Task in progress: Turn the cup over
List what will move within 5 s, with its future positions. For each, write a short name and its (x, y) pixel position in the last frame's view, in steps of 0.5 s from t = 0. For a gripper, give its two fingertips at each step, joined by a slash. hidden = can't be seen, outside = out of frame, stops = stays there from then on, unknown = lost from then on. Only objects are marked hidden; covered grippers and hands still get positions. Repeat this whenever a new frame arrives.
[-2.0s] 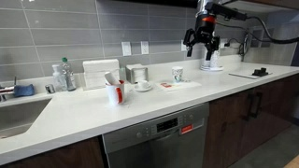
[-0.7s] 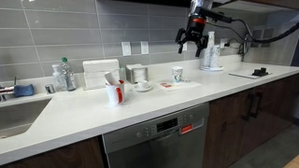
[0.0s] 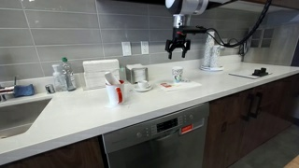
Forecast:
patterned paper cup: (178, 75) (178, 75) (178, 75) (178, 75) (178, 75) (178, 74) (178, 74) (179, 71) (176, 65) (172, 63) (170, 66)
gripper: (183, 58)/(171, 59) (178, 61)/(167, 63) (178, 60)/(167, 62) (180, 61)/(169, 63) (179, 66)/(168, 69) (175, 70)/(170, 72) (174, 70)/(173, 70) (175, 66)/(174, 66) (171, 60)/(170, 60) (168, 58)/(167, 58) (167, 61)/(167, 61)

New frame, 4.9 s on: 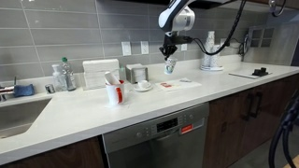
patterned paper cup: (170, 65) (171, 68) (176, 73) (177, 76) (178, 78) stops
gripper: (167, 60)/(166, 60) (171, 62)/(170, 61) (177, 67)/(176, 66) (179, 71)/(178, 70) (183, 67)/(176, 64) (174, 61)/(163, 61) (173, 62)/(162, 67) (173, 62)/(163, 67) (174, 62)/(165, 71) (175, 64)/(169, 74) (175, 67)/(168, 77)

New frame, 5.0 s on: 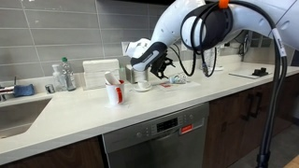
patterned paper cup: (178, 78) (179, 78) (180, 78) (181, 78) (182, 77) (183, 77) (183, 72) (186, 59) (186, 62) (180, 66) (171, 65)
gripper: (175, 67)/(168, 77) (175, 68)/(170, 78) (176, 70)/(172, 76) (175, 69)/(173, 72) (176, 70)/(175, 72) (177, 72)/(177, 72) (178, 65)/(177, 66) (182, 49)/(182, 50) (187, 52)/(187, 52) (181, 57)/(180, 58) (175, 58)/(174, 58)

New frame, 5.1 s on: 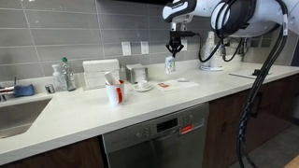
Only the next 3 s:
patterned paper cup: (170, 65) (172, 71) (172, 73) (171, 74) stops
gripper: (174, 58)/(174, 58) (177, 64)/(176, 64) (175, 68)/(175, 68) (178, 68)/(173, 68) (182, 58)/(172, 59) (184, 53)/(174, 56) (193, 50)/(181, 52)

